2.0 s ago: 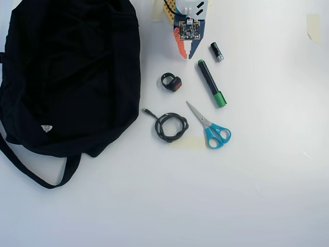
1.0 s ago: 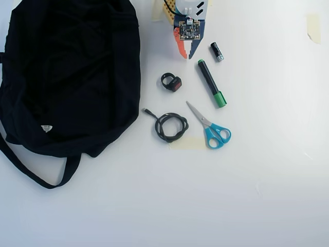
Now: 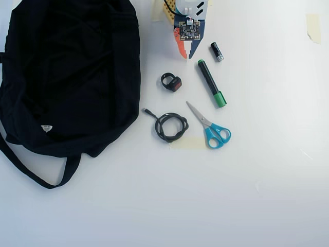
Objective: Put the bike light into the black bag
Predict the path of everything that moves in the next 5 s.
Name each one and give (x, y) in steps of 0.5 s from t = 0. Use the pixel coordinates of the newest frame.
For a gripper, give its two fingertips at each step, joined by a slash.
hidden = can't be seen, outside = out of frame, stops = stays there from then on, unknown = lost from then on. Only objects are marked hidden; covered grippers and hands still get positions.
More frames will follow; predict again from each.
orange and blue gripper: (186, 58)/(190, 59) (188, 72)/(192, 73) (190, 86)/(194, 87) (191, 100)/(197, 101) (184, 101)/(190, 102) (180, 95)/(185, 96) (177, 85)/(181, 85) (174, 76)/(177, 74) (172, 72)/(175, 70) (168, 79)/(171, 75) (163, 84)/(169, 75)

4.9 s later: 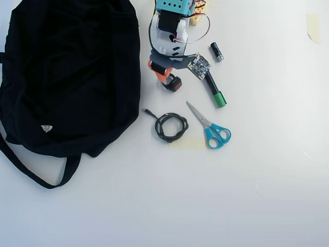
black and red bike light: (171, 82) (171, 82) (172, 82) (172, 81) (174, 79) (178, 77) (180, 76) (181, 77) (178, 75) (158, 68) (101, 42)
orange and blue gripper: (163, 82)/(169, 75) (160, 91)/(171, 74) (159, 94)/(173, 73) (160, 93)/(174, 73) (160, 93)/(175, 73) (167, 85)/(177, 74) (172, 81)/(178, 75) (171, 82)/(178, 77) (168, 77)/(175, 75) (150, 67)/(157, 68) (98, 40)/(104, 44)

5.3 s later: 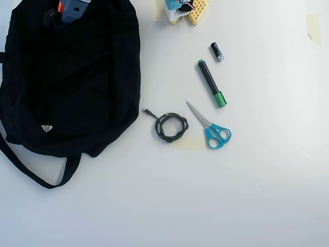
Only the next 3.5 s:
black and red bike light: (56, 20) (75, 52) (75, 55) (76, 57) stops
orange and blue gripper: (57, 17)/(61, 23) (70, 40)/(75, 46) (123, 45)/(127, 49) (176, 50)/(180, 51) (187, 56)/(190, 56) (186, 59)/(190, 59) stops

